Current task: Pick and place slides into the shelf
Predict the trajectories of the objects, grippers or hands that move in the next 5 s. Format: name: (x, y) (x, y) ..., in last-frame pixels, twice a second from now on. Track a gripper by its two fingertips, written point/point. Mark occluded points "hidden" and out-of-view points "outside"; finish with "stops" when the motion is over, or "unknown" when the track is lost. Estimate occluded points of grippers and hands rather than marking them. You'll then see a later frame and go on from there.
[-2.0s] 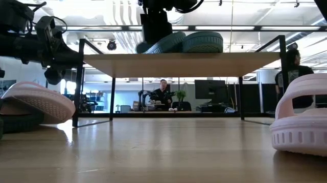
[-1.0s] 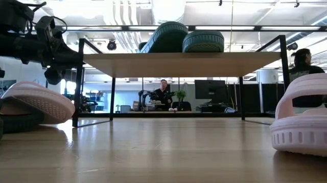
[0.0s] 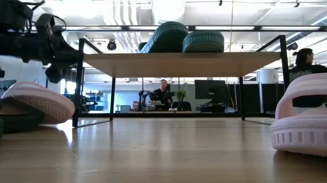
green slide sandal: (165, 39) (165, 39) (165, 39) (164, 39) (163, 40) (161, 41) (162, 41) (162, 44) (158, 45) (158, 45) (160, 44)
robot's left gripper: (88, 59)/(88, 59) (88, 23)/(88, 22) outside (125, 23)/(125, 22) (133, 38)/(133, 38) (132, 56)/(132, 55) (136, 56)/(136, 56) (139, 59)/(139, 59) (140, 58)/(140, 57) (145, 51)/(145, 51) (156, 60)/(156, 60)
robot's right gripper: outside outside (188, 10)/(188, 10) (202, 36)/(203, 36) (187, 41)/(187, 41) (166, 26)/(167, 27) (186, 40)/(186, 40) (174, 34)/(174, 34) (204, 35)/(205, 35) (201, 37)/(201, 37) (199, 48)/(199, 48)

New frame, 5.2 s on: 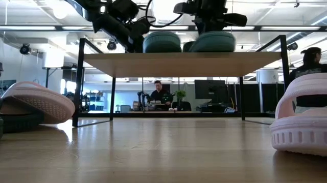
green slide sandal: (162, 43) (168, 42) (174, 41) (178, 41) (180, 42) (183, 41) (188, 41) (183, 42) (174, 41) (171, 41) (171, 41)
green slide sandal: (211, 43) (216, 43) (221, 44) (225, 44) (227, 44) (230, 44) (236, 44) (231, 43) (228, 41) stops
wooden shelf with black frame: (181, 71) (181, 71) (181, 71) (181, 71) (181, 71) (183, 71) (189, 71) stops
robot's left gripper: (156, 57)/(156, 56) (153, 56)/(153, 56) (152, 62)/(152, 61) (149, 59)/(149, 58) (135, 52)/(135, 52) (139, 65)/(139, 65) (147, 64)/(147, 63) (151, 63)/(151, 63) (156, 64)/(157, 63) (149, 63)/(149, 63) (146, 48)/(146, 48)
robot's right gripper: (202, 50)/(203, 50) (197, 49)/(197, 49) (198, 45)/(199, 45) (201, 46)/(202, 46) (216, 39)/(216, 39) (220, 45)/(220, 45) (230, 64)/(231, 64) (228, 67)/(228, 67) (233, 59)/(233, 59) (238, 61)/(239, 61) (245, 49)/(245, 49)

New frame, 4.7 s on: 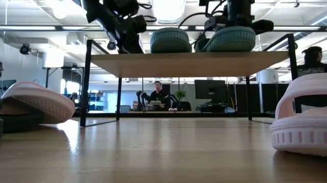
green slide sandal: (227, 41) (227, 41) (227, 41) (222, 43) (218, 44) (218, 44) (216, 45) (210, 46) stops
wooden shelf with black frame: (189, 70) (189, 70) (189, 70) (185, 71) (182, 72) stops
robot's left gripper: (146, 58)/(146, 58) (146, 42)/(146, 42) (156, 35)/(156, 34) (158, 41)/(158, 41) (159, 42)/(159, 42) (158, 43)/(158, 42) (159, 43)/(159, 42) (159, 42)/(159, 42) outside (94, 6)/(93, 5) (67, 3)/(67, 2)
robot's right gripper: (239, 58)/(239, 58) (248, 42)/(249, 42) (233, 41)/(233, 41) (221, 49)/(222, 49) (214, 46)/(214, 46) (237, 14)/(237, 15) (231, 43)/(232, 43) (216, 40)/(216, 41) (254, 4)/(254, 4) outside outside

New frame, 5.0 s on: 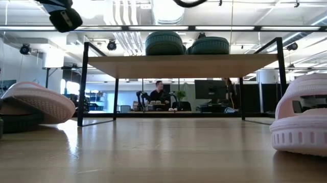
pink slide sandal: (306, 118) (304, 119) (298, 120) (274, 110) (233, 58) (228, 82) (224, 106) (229, 108) (221, 116) (219, 120) (227, 124)
robot's left gripper: (67, 3)/(67, 2) (61, 3)/(60, 1) (65, 10)/(64, 9) (65, 13)/(64, 11) (77, 26)/(77, 25) (63, 36)/(63, 36) (67, 26)/(66, 25) (77, 28)/(76, 27) (79, 45)/(78, 44) (110, 54)/(109, 53) (136, 116)/(136, 116)
robot's right gripper: outside outside outside outside (214, 17)/(214, 18) (168, 52)/(169, 52) (177, 97)/(178, 97) (200, 67)/(201, 67) (201, 87)/(207, 90) (189, 48)/(214, 60) (261, 31)/(270, 32)

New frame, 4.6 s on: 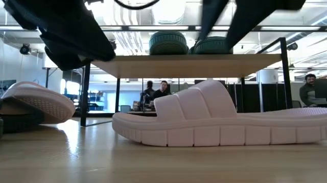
pink slide sandal: (219, 120) (229, 125) (239, 129) (243, 131) stops
robot's left gripper: (114, 58)/(114, 57) (145, 119)/(146, 119) (164, 105)/(164, 105) (78, 57)/(78, 56) outside outside (20, 45)/(23, 40) (22, 47)/(25, 41) outside (67, 42)/(69, 34) (56, 78)/(58, 73)
robot's right gripper: (206, 40)/(226, 48) (278, 32)/(286, 34) outside (304, 45)/(311, 50) (161, 22)/(170, 34) (129, 34)/(142, 46) (137, 23)/(150, 40) (138, 22)/(151, 39) (138, 24)/(151, 40) (167, 39)/(177, 52) (167, 44)/(176, 55)

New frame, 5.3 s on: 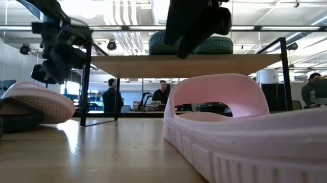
green slide sandal: (169, 44) (169, 44) (169, 44) (169, 44) (169, 44) (169, 44) (169, 44) (169, 44) (170, 44) (174, 44) (175, 44)
pink slide sandal: (37, 103) (37, 103) (37, 103) (43, 96) (58, 61) (77, 9) (92, 8) (108, 7) (124, 5) (141, 2) hidden
robot's left gripper: (66, 81)/(69, 76) (41, 89)/(45, 84) (45, 87)/(49, 81) (42, 85)/(43, 83) (43, 44)/(43, 44) outside outside outside outside outside (70, 21)/(65, 1)
robot's right gripper: (171, 44)/(181, 56) (176, 43)/(188, 55) (172, 43)/(186, 55) (171, 42)/(186, 55) (165, 26)/(179, 38) outside outside outside outside outside outside

